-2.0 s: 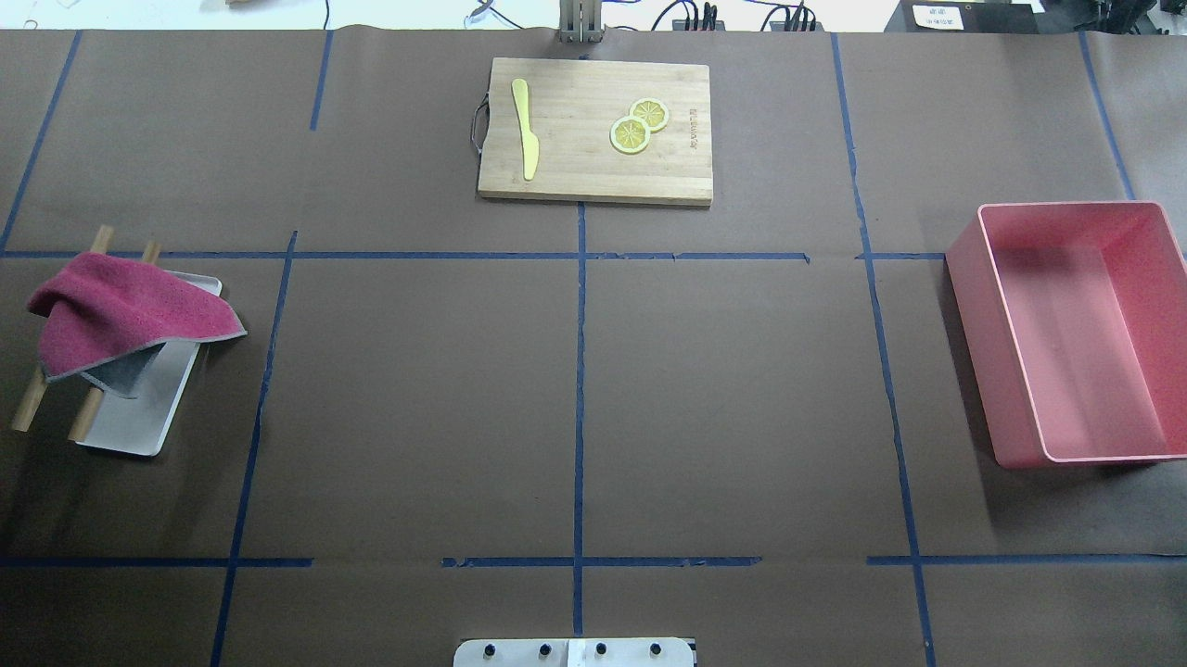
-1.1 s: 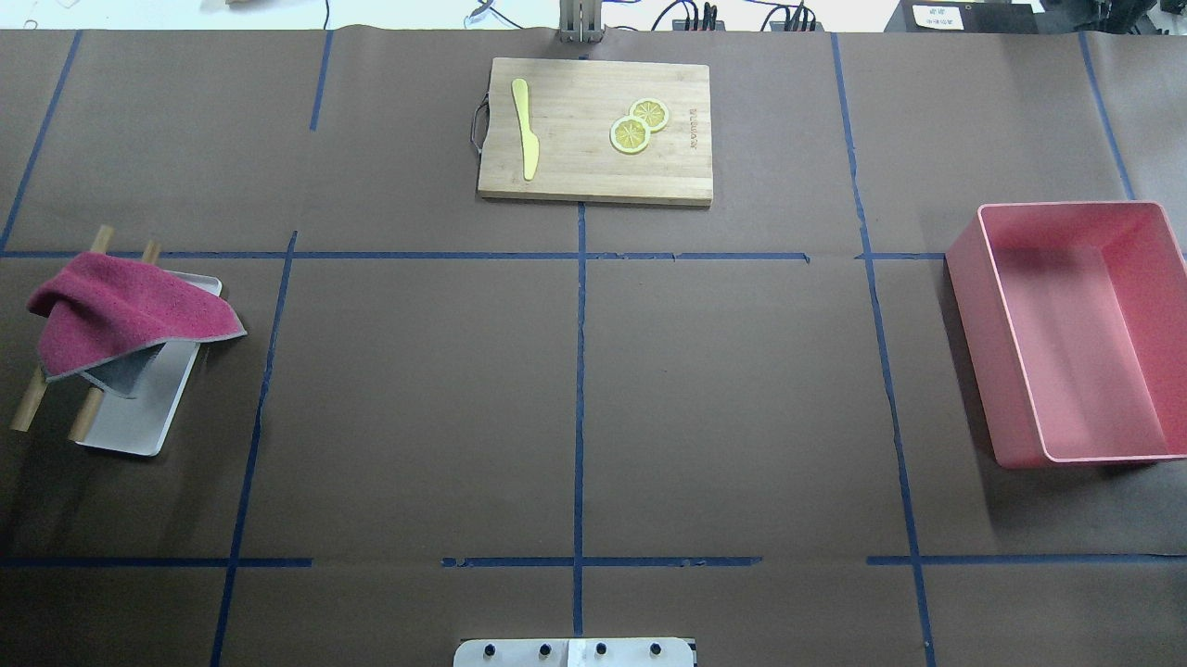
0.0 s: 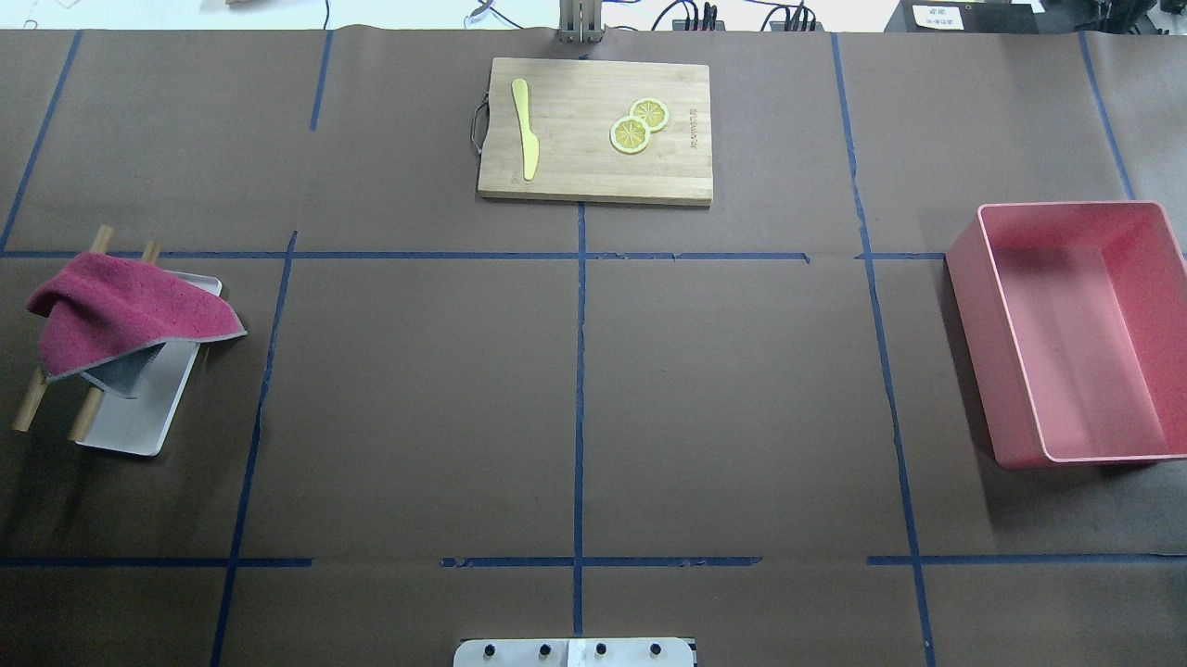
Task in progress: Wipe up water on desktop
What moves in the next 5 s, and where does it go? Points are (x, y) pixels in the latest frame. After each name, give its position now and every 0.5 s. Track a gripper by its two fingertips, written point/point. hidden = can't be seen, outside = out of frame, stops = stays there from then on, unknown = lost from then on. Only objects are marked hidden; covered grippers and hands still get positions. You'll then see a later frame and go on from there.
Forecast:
pink and grey cloth: (122, 321) (122, 321) (122, 321) (122, 321) (121, 319) (147, 301) (262, 248) (429, 285) (516, 299) (554, 302) (582, 312)
robot's left gripper: outside outside/(30, 271) (19, 278)/(75, 286) (43, 283)/(84, 290) (71, 285)/(73, 285) (102, 261)/(104, 261) (235, 210)/(236, 210) (406, 245)/(408, 244) (500, 255)/(502, 254) (541, 253)/(542, 252) (567, 270)/(569, 269)
robot's right gripper: outside outside outside outside outside outside (1144, 237)/outside (1012, 231)/(1066, 211) (841, 273)/(900, 251) (690, 319)/(752, 290) (616, 357)/(681, 322)

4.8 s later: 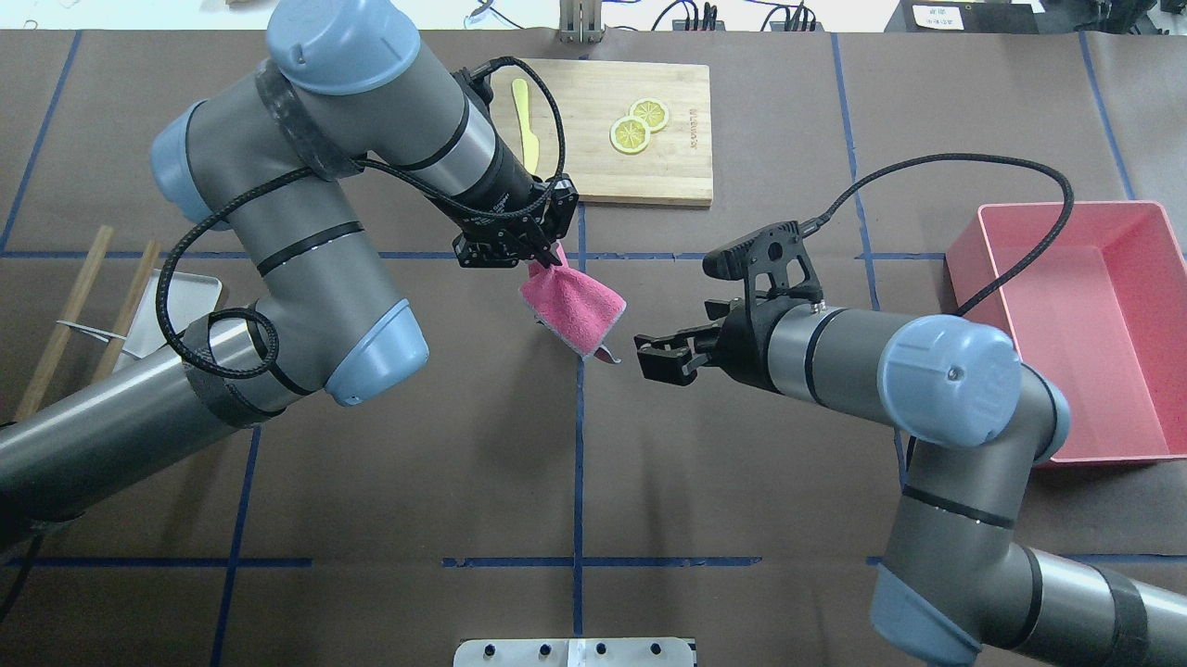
pink and grey cloth: (573, 304) (592, 321) (611, 338) (616, 347) (618, 350) (632, 341) (709, 366) (800, 396) (856, 412) (775, 418) (682, 423)
robot's left gripper: (552, 261)/(554, 260) (581, 285)/(583, 284) (605, 304)/(607, 302) (620, 318)/(622, 317) (623, 323)/(624, 322) (605, 327)/(634, 310) (516, 286)/(573, 250) (418, 238)/(475, 202) (286, 197)/(345, 170) (195, 179)/(256, 160) (78, 173)/(143, 167)
robot's right gripper: (643, 343)/(707, 310) (602, 366)/(668, 327) (588, 367)/(655, 328) (589, 367)/(653, 330) (600, 358)/(637, 337) (624, 343)/(630, 340) (700, 362)/(706, 361) (826, 394)/(833, 394) (879, 387)/(885, 387) (748, 387)/(754, 387) (624, 382)/(630, 383)

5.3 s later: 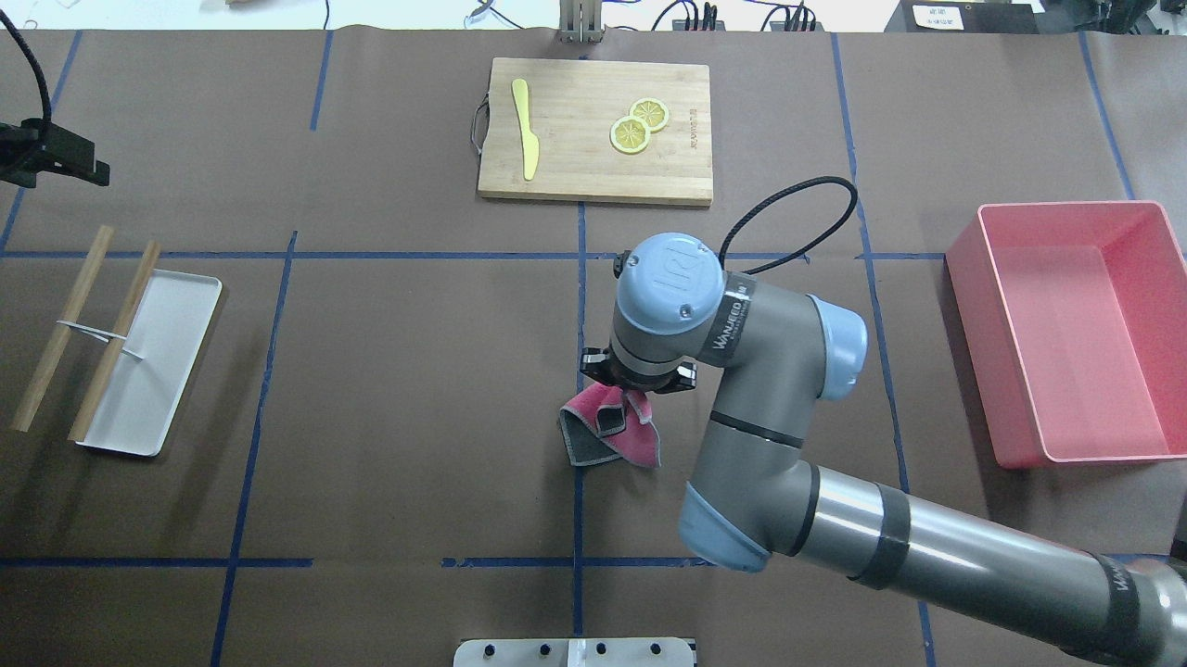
pink and grey cloth: (608, 424) (656, 428) (704, 431) (719, 435) (637, 440) (693, 429) (842, 400) (1065, 332) (1166, 323) (1151, 328) (1137, 332)
robot's left gripper: (33, 177)/(102, 175) outside/(38, 187) outside/(5, 196) outside/(2, 198) outside/(2, 201) outside/(4, 201) outside/(4, 201) outside/(4, 201) outside/(2, 207) outside outside
robot's right gripper: (630, 389)/(636, 390) (773, 394)/(779, 394) (834, 391)/(840, 390) (725, 401)/(731, 402) (634, 405)/(640, 406) (703, 405)/(709, 405) (862, 367)/(868, 368) (1077, 296)/(1083, 296) outside outside outside

